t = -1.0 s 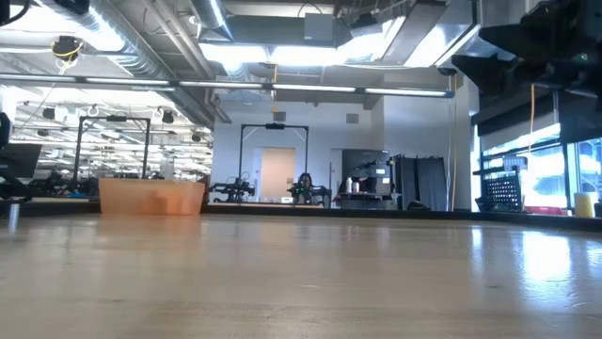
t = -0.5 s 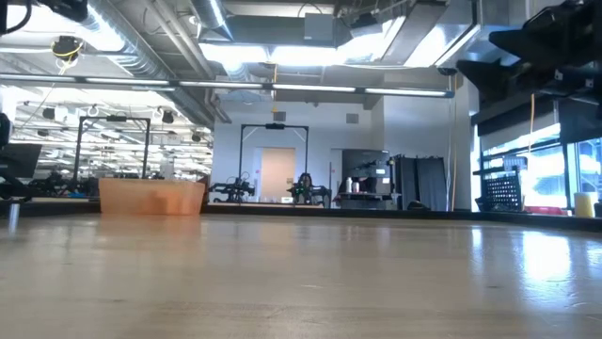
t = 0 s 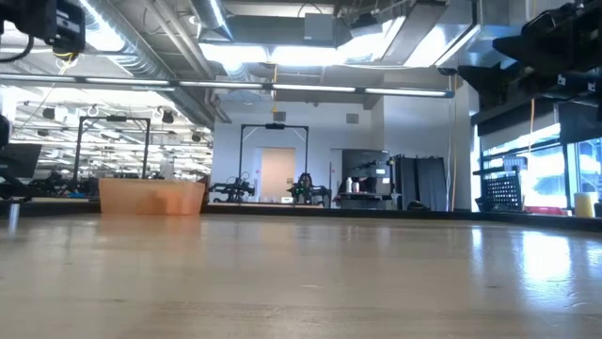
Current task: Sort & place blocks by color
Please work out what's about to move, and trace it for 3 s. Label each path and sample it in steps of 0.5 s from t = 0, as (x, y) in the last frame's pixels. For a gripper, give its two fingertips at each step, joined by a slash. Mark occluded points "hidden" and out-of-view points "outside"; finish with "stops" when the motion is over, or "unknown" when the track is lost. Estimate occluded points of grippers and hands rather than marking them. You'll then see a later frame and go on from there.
robot's left gripper: outside (108, 41)/(76, 28) (122, 59)/(101, 47) stops

